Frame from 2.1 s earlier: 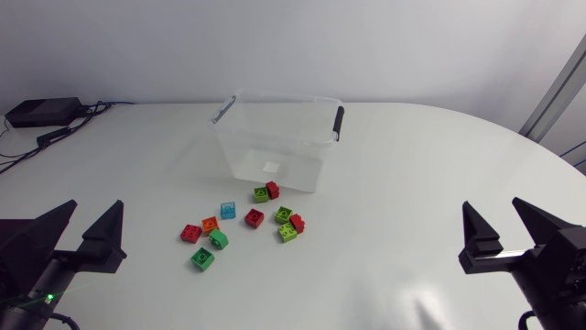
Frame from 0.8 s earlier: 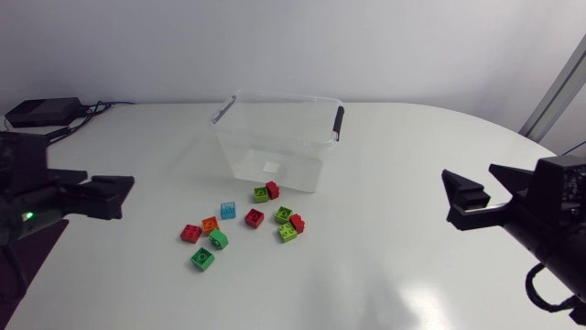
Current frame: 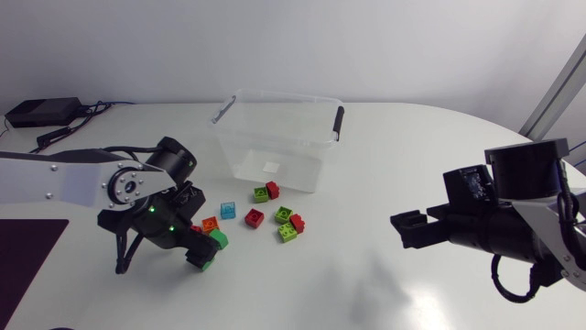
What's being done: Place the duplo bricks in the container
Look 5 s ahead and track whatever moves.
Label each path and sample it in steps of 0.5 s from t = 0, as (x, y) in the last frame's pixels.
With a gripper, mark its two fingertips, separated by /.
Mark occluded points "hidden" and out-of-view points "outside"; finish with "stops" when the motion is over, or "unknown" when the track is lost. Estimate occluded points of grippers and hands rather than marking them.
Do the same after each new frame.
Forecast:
green duplo brick: (202, 258) (202, 258) hidden (194, 131) (214, 119) (235, 113) (246, 119) (271, 170) (271, 170) (271, 170) hidden
red duplo brick: (297, 223) (297, 223) (297, 223) hidden hidden (294, 215) (306, 175) (314, 110) (307, 127) (301, 176) hidden
red duplo brick: (190, 233) hidden hidden (190, 233) (190, 233) (190, 233) (190, 233) (190, 233) (190, 233) (190, 233) (197, 193)
lime duplo brick: (287, 232) (287, 232) (287, 232) (287, 232) (284, 230) (276, 237) (274, 238) (274, 238) (274, 238) (274, 238) hidden
robot's left gripper: (179, 249)/(208, 266) (199, 263)/(213, 273) (194, 250)/(205, 257) (189, 149)/(201, 154) (210, 118)/(222, 121) (232, 119)/(243, 121) (242, 117)/(259, 121) (191, 93)/(227, 99) (157, 196)/(189, 209) (176, 233)/(202, 245) (187, 235)/(197, 240)
robot's right gripper: (389, 221)/(428, 213) (364, 235)/(399, 222) (320, 230)/(345, 216) (292, 232)/(315, 218) (288, 225)/(300, 218) (295, 221)/(303, 217) (307, 177)/(315, 173) (314, 105)/(323, 103) (306, 122)/(319, 119) (298, 110)/(331, 100) (287, 220)/(315, 198)

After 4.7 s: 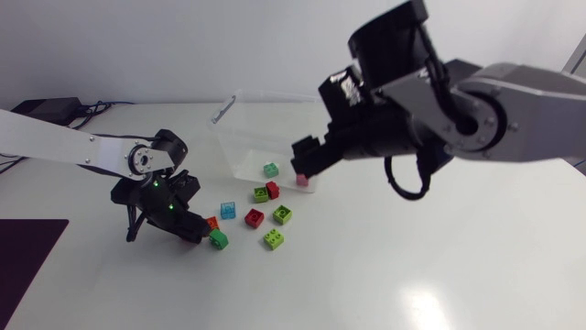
red duplo brick: (190, 233) (202, 167) (214, 101) (230, 90) (247, 93) (260, 107) (266, 139) (270, 159) stops
lime duplo brick: (274, 238) hidden hidden hidden hidden (291, 220) (302, 151) (308, 131) (308, 160) (309, 158) hidden
robot's left gripper: (183, 241)/(200, 249) (181, 204)/(192, 209) (195, 101)/(208, 105) (232, 97)/(243, 100) (244, 92)/(254, 94) (243, 102)/(265, 107) (192, 104)/(224, 114) (172, 189)/(194, 209) (193, 204)/(207, 230) (202, 214)/(210, 241) (218, 225)/(220, 236)
robot's right gripper: (294, 157)/(327, 140) (282, 240)/(307, 217) (272, 244)/(296, 222) (266, 251)/(288, 231) (265, 244)/(278, 234) (280, 231)/(291, 222) (300, 138)/(313, 133) (294, 111)/(307, 108) (298, 116)/(328, 110) (309, 142)/(345, 130) (283, 202)/(315, 182)

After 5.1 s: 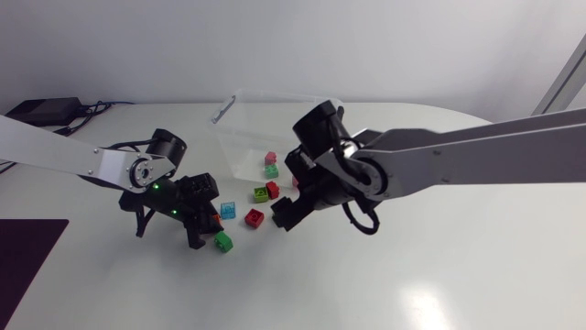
orange duplo brick: (212, 223) (199, 179) (200, 128) (215, 126) (231, 123) (248, 139) (260, 166) stops
lime duplo brick: (282, 214) (282, 214) hidden hidden hidden hidden (307, 114) (292, 138) (279, 155) (279, 155) hidden
green duplo brick: (223, 242) (223, 242) (223, 242) (223, 242) (223, 242) (223, 242) (223, 242) (223, 242) (223, 241) (216, 218) (202, 131)
robot's left gripper: (219, 225)/(221, 235) (206, 184)/(211, 195) (207, 130)/(214, 138) (214, 95)/(221, 101) (225, 77)/(234, 81) (230, 102)/(251, 110) (209, 143)/(231, 162) (208, 219)/(225, 244) (216, 235)/(230, 260) (212, 233)/(218, 243) (201, 136)/(209, 142)
robot's right gripper: (280, 214)/(310, 193) (280, 233)/(305, 211) (274, 223)/(297, 204) (276, 218)/(291, 207) (285, 220)/(294, 213) (295, 142)/(308, 136) (294, 111)/(306, 107) (292, 123)/(319, 114) (278, 152)/(315, 134) (265, 211)/(297, 185) (257, 235)/(283, 210)

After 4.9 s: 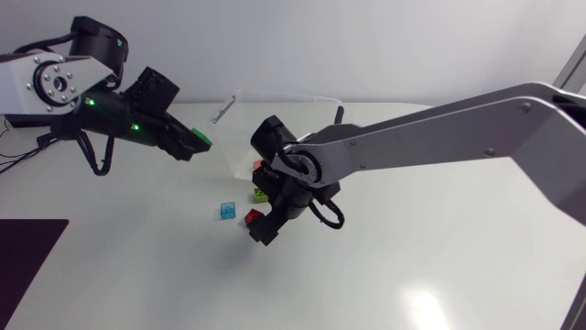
green duplo brick: (201, 139) (206, 97) (201, 87) (205, 78) (242, 90) (259, 150) (266, 152) (266, 152) (266, 148) (262, 159) (266, 159)
red duplo brick: (254, 218) (254, 218) (252, 220) (253, 217) (269, 184) (296, 107) (298, 113) (296, 146) hidden hidden (298, 165)
robot's left gripper: (201, 148)/(209, 155) (205, 106)/(214, 110) (197, 89)/(206, 92) (198, 84)/(207, 87) (241, 91)/(250, 94) (212, 101)/(235, 110) (203, 159)/(220, 182) (216, 195)/(226, 219) (223, 205)/(231, 229) (227, 209)/(231, 222) (228, 210)/(232, 222)
robot's right gripper: (262, 236)/(289, 211) (247, 236)/(273, 212) (242, 234)/(265, 213) (249, 223)/(258, 216) (263, 186)/(274, 178) (292, 99)/(305, 95) (291, 112)/(303, 109) (291, 117)/(322, 110) (274, 165)/(309, 151) (275, 169)/(310, 153) (288, 101)/(329, 88)

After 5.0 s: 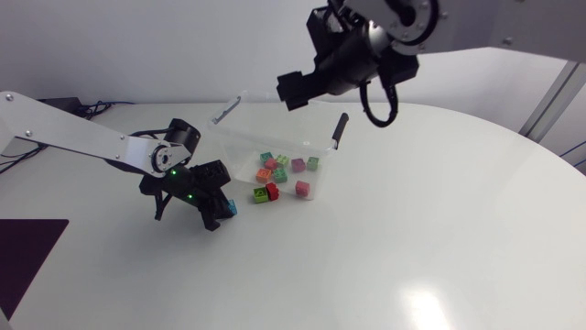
translucent blue duplo brick: (230, 208) (228, 207) (219, 118) (247, 94) (253, 158) (254, 163) (255, 169) stops
robot's left gripper: (228, 210)/(232, 222) (227, 210)/(230, 219) (218, 123)/(224, 133) (245, 100)/(253, 106) (244, 99)/(261, 110) (214, 83)/(240, 100) (179, 90)/(210, 110) (162, 107)/(193, 125) (156, 106)/(188, 123) (157, 114)/(189, 132) (191, 154)/(216, 172)
robot's right gripper: (288, 101)/(329, 88) (291, 182)/(331, 161) (277, 216)/(308, 191) (268, 211)/(294, 185) (271, 210)/(293, 184) (267, 203)/(288, 177) (265, 207)/(291, 187) (261, 204)/(289, 188) (264, 198)/(281, 189) (266, 201)/(275, 197) (279, 161)/(289, 156)

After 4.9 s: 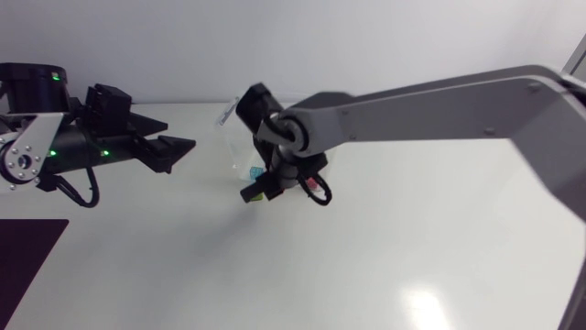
red duplo brick: (274, 188) (291, 180) (309, 173) (309, 172) (305, 172) stops
lime duplo brick: (256, 193) hidden hidden hidden hidden (258, 190) hidden hidden (260, 191) (261, 190) (251, 157)
robot's left gripper: (172, 133)/(199, 152) (226, 187)/(250, 205) (239, 190)/(265, 203) (244, 196)/(270, 205) (249, 200)/(261, 204) (247, 185)/(254, 188) (249, 199)/(267, 205) (246, 185)/(265, 194) (250, 195)/(268, 206) (255, 208)/(263, 214) (237, 157)/(247, 163)
robot's right gripper: (277, 190)/(286, 184) (299, 93)/(311, 91) (305, 111)/(326, 107) (310, 105)/(342, 99) (319, 117)/(352, 110) (320, 120)/(354, 113) (324, 127)/(357, 119) stops

